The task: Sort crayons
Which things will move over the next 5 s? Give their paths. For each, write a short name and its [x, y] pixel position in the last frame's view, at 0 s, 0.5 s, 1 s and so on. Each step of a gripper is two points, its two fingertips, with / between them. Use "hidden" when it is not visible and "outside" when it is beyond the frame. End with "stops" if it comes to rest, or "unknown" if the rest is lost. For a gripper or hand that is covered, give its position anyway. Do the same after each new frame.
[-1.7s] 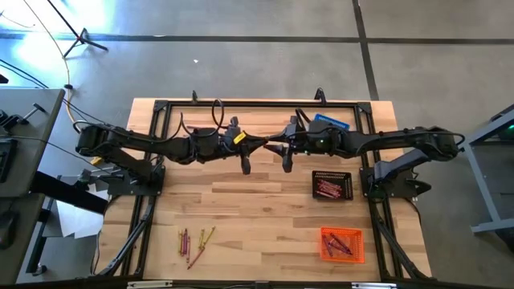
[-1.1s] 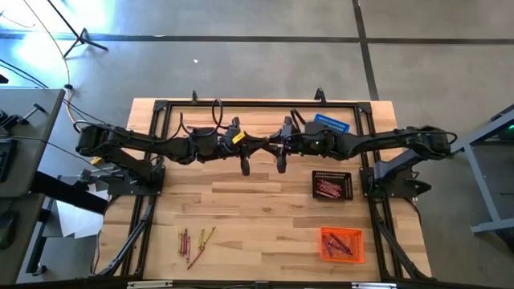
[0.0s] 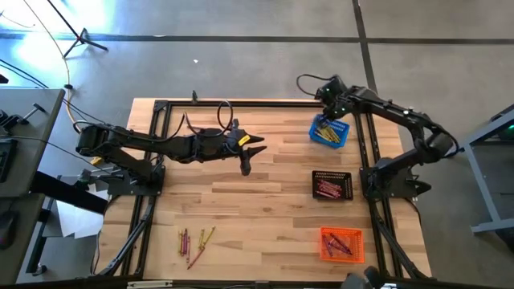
yellow crayon: [202, 238] [202, 238] [202, 238] [202, 238] [202, 238] [202, 237] [203, 235] [251, 173] [291, 138] [322, 129] [328, 131]
yellow crayon: [209, 236] [209, 236] [209, 236] [209, 236] [209, 238] [212, 242] [216, 246] stops
robot's left gripper: [265, 140]/[267, 146] [262, 143]/[264, 150] [218, 173]/[222, 177] [202, 214]/[206, 217] [201, 230]/[206, 233] [200, 233]/[205, 235] [208, 227]/[208, 227] [258, 177]/[258, 177] [296, 137]/[296, 137] [329, 124]/[329, 124] [329, 122]/[330, 125]
robot's right gripper: [325, 115]/[325, 115] [325, 128]/[327, 127] [308, 125]/[311, 122] [288, 140]/[289, 136] [286, 153]/[287, 148] [291, 142]/[292, 137] [289, 142]/[291, 136] [309, 124]/[312, 119] [319, 104]/[323, 99] stops

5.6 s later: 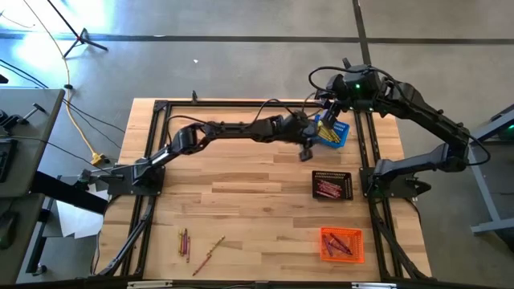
red crayon: hidden hidden hidden [195, 139] hidden hidden [196, 140] [197, 142] [222, 131] [255, 146] [288, 162]
red crayon: hidden [190, 143] hidden [190, 143] hidden [190, 143] [189, 145] [190, 154] [193, 163] stops
robot's left gripper: [317, 137]/[318, 141] [264, 153]/[265, 157] [216, 165]/[218, 169] [198, 166]/[202, 169] [194, 143]/[197, 146] [196, 138]/[198, 142] [199, 138]/[200, 141] [200, 141]/[200, 141] [225, 128]/[225, 128] [276, 131]/[276, 131] [303, 158]/[303, 158]
robot's right gripper: [316, 102]/[320, 97] [317, 112]/[320, 107] [309, 117]/[311, 112] [302, 126]/[304, 120] [299, 129]/[301, 123] [300, 129]/[301, 124] [299, 129]/[300, 123] [302, 131]/[303, 125] [309, 126]/[311, 120] [318, 139]/[320, 135] [324, 145]/[326, 141]

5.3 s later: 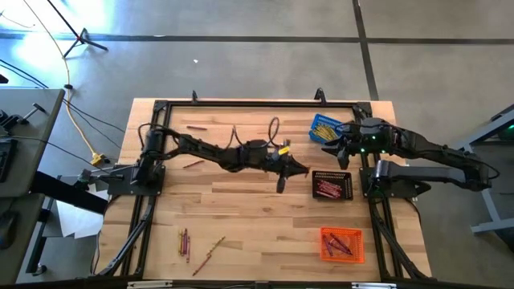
red crayon: [308, 171] [323, 178] [326, 184] stops
red crayon: [193, 163] hidden hidden [193, 163] [193, 163] [193, 163] [193, 163] [193, 163] [193, 163] [195, 162] [202, 158]
robot's left gripper: [309, 170]/[309, 170] [328, 179]/[328, 179] [328, 179]/[328, 184] [303, 168]/[304, 172] [222, 165]/[223, 168] [192, 158]/[194, 161] [193, 158]/[195, 161] [193, 158]/[195, 161] [193, 161]/[195, 163] stops

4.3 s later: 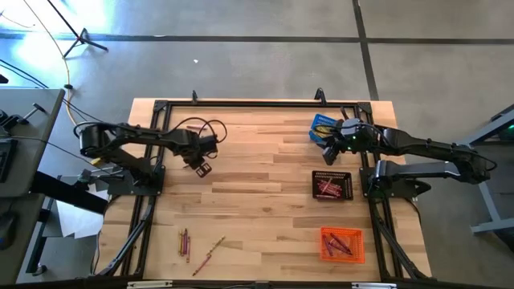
red crayon: [193, 163] [199, 159] [206, 156] [243, 146] [273, 139] [276, 139] [279, 140] [279, 140] [287, 139] [296, 138] [317, 163]
robot's left gripper: [195, 160]/[197, 163] [195, 162]/[196, 163] [207, 153]/[207, 153] [264, 129]/[264, 129] [274, 137]/[274, 137] [279, 139]/[279, 139] [280, 137]/[280, 137] [280, 138]/[280, 138] [281, 139]/[281, 139] [281, 140]/[282, 143] [280, 149]/[282, 153]
robot's right gripper: [318, 143]/[321, 140] [318, 144]/[321, 140] [317, 143]/[320, 139] [305, 144]/[308, 140] [285, 146]/[286, 141] [282, 145]/[283, 141] [281, 146]/[282, 140] [276, 148]/[277, 141] [276, 143]/[276, 142] [282, 138]/[282, 137] [320, 168]/[320, 168]

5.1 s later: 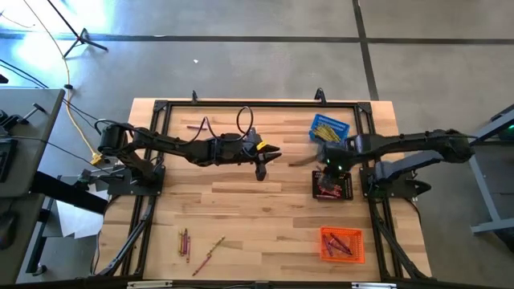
red crayon: [323, 171] [326, 184] stops
purple crayon: [197, 128] [197, 128] [197, 128] hidden hidden hidden [197, 128] [197, 130] [219, 123] [254, 136] [263, 146]
robot's left gripper: [280, 150]/[281, 154] [274, 157]/[275, 161] [206, 202]/[209, 205] [200, 189]/[204, 192] [207, 145]/[209, 148] [202, 124]/[204, 127] [196, 126]/[198, 129] [198, 131]/[199, 132] [214, 125]/[214, 125] [256, 142]/[256, 142] [263, 146]/[263, 146]
robot's right gripper: [324, 175]/[324, 174] [328, 184]/[330, 181] [318, 185]/[319, 181] [313, 178]/[315, 174] [309, 177]/[311, 173] [306, 172]/[308, 168] [304, 158]/[306, 154] [304, 156]/[306, 153] [294, 150]/[296, 146] [277, 145]/[279, 141] [274, 153]/[275, 149]

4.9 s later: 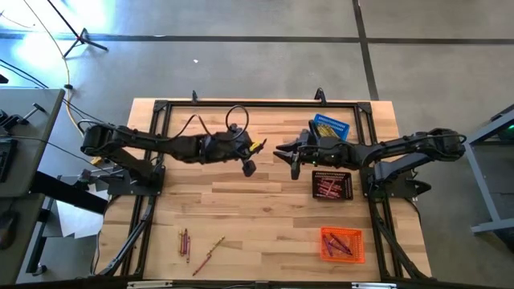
purple crayon: [263, 145] [265, 148] [266, 149] [265, 146] [282, 133] [316, 192] [331, 232] hidden hidden [336, 245] [336, 245]
robot's left gripper: [263, 146]/[263, 146] [265, 150]/[265, 150] [267, 149]/[267, 149] [267, 150]/[267, 150] [265, 149]/[267, 152] [259, 149]/[261, 152] [256, 142]/[258, 145] [256, 152]/[258, 154] [224, 207]/[226, 210] [218, 239]/[219, 242] [218, 244]/[219, 247]
robot's right gripper: [274, 152]/[276, 148] [273, 152]/[274, 147] [266, 149]/[268, 142] [256, 145]/[256, 143] [276, 131]/[276, 131] [317, 198]/[317, 198] [340, 241]/[340, 241] [338, 245]/[339, 242] [331, 240]/[332, 236] [317, 232]/[317, 227] [315, 232]/[315, 227]

